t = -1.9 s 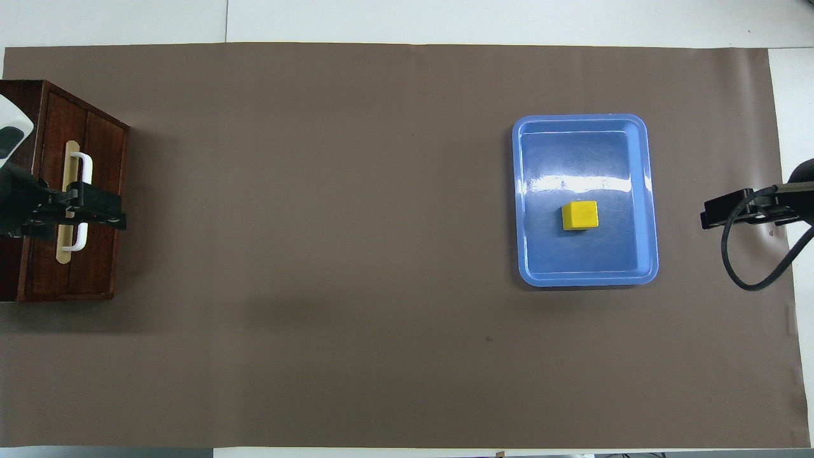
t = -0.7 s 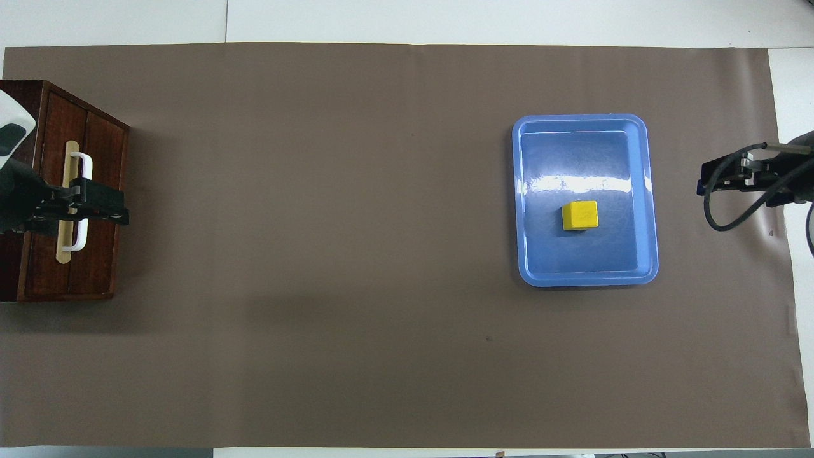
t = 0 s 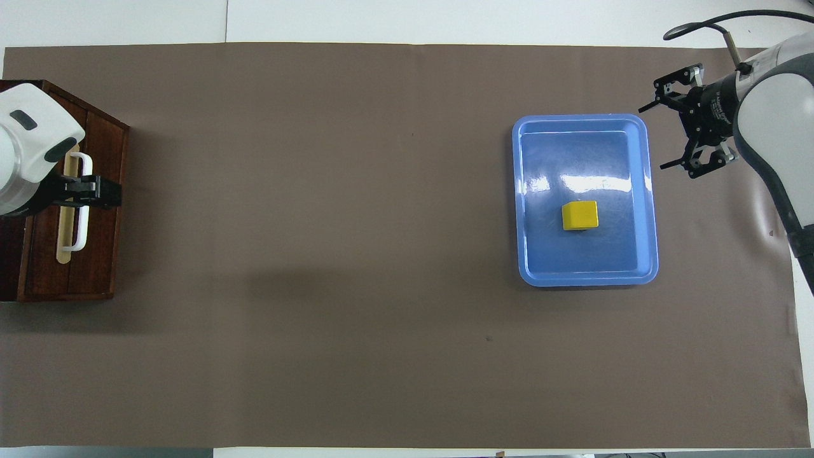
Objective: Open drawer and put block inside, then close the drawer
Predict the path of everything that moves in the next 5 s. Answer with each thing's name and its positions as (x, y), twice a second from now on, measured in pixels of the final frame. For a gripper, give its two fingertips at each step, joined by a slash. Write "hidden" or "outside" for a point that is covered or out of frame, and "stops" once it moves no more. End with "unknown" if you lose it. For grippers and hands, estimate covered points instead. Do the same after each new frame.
wooden drawer with white handle: (59, 195) (59, 195) (59, 195) (59, 195) (59, 195) (70, 194) (83, 193) (95, 192) stops
robot's left gripper: (104, 200)/(27, 201) (142, 193)/(74, 191) (131, 195)/(67, 192) (131, 197)/(69, 195) (139, 194)/(81, 192) (164, 186)/(107, 186) (208, 184)/(154, 185) (227, 181)/(173, 185) (252, 176)/(199, 182) (233, 161)/(177, 171) (221, 145)/(167, 164)
robot's right gripper: (663, 163)/(643, 112) (637, 217)/(631, 169) (622, 229)/(616, 181) (611, 231)/(607, 184) (605, 236)/(602, 190) (596, 234)/(594, 189) (592, 236)/(589, 192) (585, 236)/(583, 192) (584, 236)/(582, 193) (583, 235)/(580, 195) (579, 229)/(577, 203)

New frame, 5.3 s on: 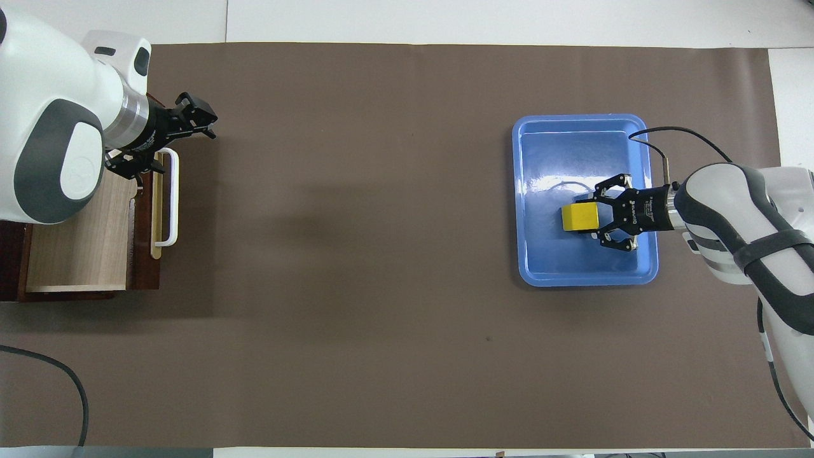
yellow block: (580, 216) (559, 205) (531, 192) (454, 184) (400, 168) (383, 165) (378, 166) (378, 169) (378, 172) (378, 175) (371, 169)
robot's left gripper: (208, 131)/(162, 165) (206, 119)/(177, 168) (202, 115)/(187, 170) (214, 116)/(215, 172) (285, 124)/(294, 181) (342, 142)/(347, 195) (352, 129)/(359, 182) (367, 142)/(372, 194) (368, 149)/(372, 194) (368, 159)/(371, 189) (365, 157)/(368, 187)
robot's right gripper: (579, 229)/(577, 204) (580, 206)/(577, 179) (531, 206)/(525, 178) (459, 203)/(456, 174) (403, 185)/(403, 155) (382, 178)/(383, 148) (384, 184)/(382, 154) (382, 187)/(380, 157) (383, 188)/(380, 158) (383, 190)/(380, 161) (388, 195)/(384, 150)

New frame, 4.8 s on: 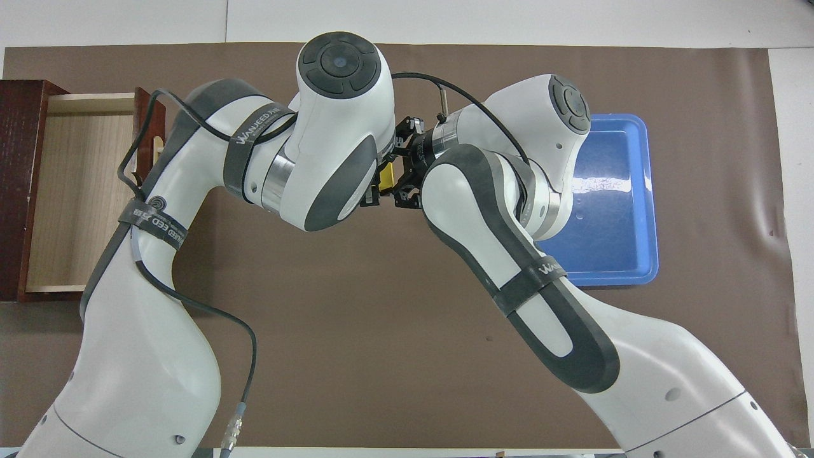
yellow block: (378, 176) (354, 158) (224, 142) (101, 137) (77, 160) (87, 178) (104, 192) stops
robot's left gripper: (368, 159)/(371, 189) (343, 140)/(348, 172) (238, 127)/(238, 161) (75, 118)/(72, 154) (71, 142)/(66, 176) (83, 163)/(79, 195) (99, 175)/(95, 205) (99, 177)/(95, 208) (84, 150)/(77, 204) (138, 133)/(137, 190) (162, 152)/(158, 204)
robot's right gripper: (383, 191)/(380, 159) (422, 185)/(419, 134) (566, 196)/(543, 143) (684, 215)/(639, 171) (762, 211)/(698, 193) (766, 207)/(698, 200) (774, 204)/(705, 204) stops

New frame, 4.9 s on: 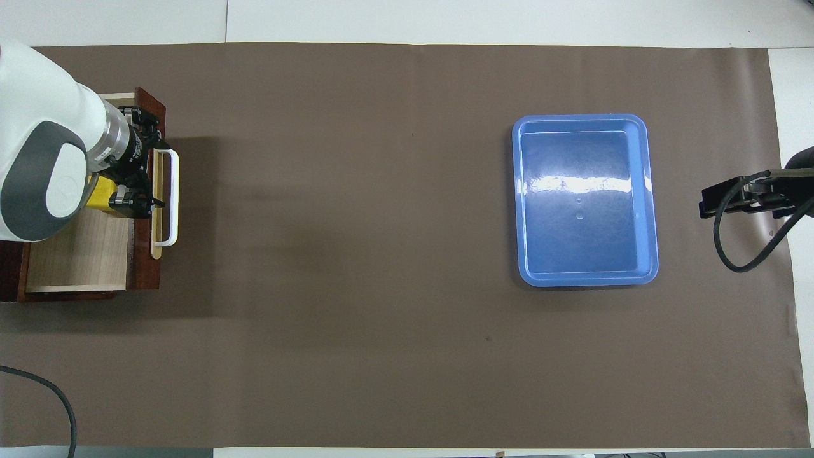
yellow block: (106, 193) (106, 193) (75, 193) hidden hidden hidden hidden hidden hidden hidden hidden
wooden drawer with white handle: (95, 192) (95, 192) (83, 192) (68, 194) (60, 195) stops
robot's left gripper: (162, 148)/(158, 201) (151, 155)/(148, 207) (120, 155)/(116, 207) (72, 155)/(67, 208) (52, 156)/(48, 208) (63, 149)/(51, 204) (74, 179)/(22, 225) (94, 195)/(27, 219) (113, 201)/(45, 218) (112, 203)/(44, 216) (108, 195)/(39, 208)

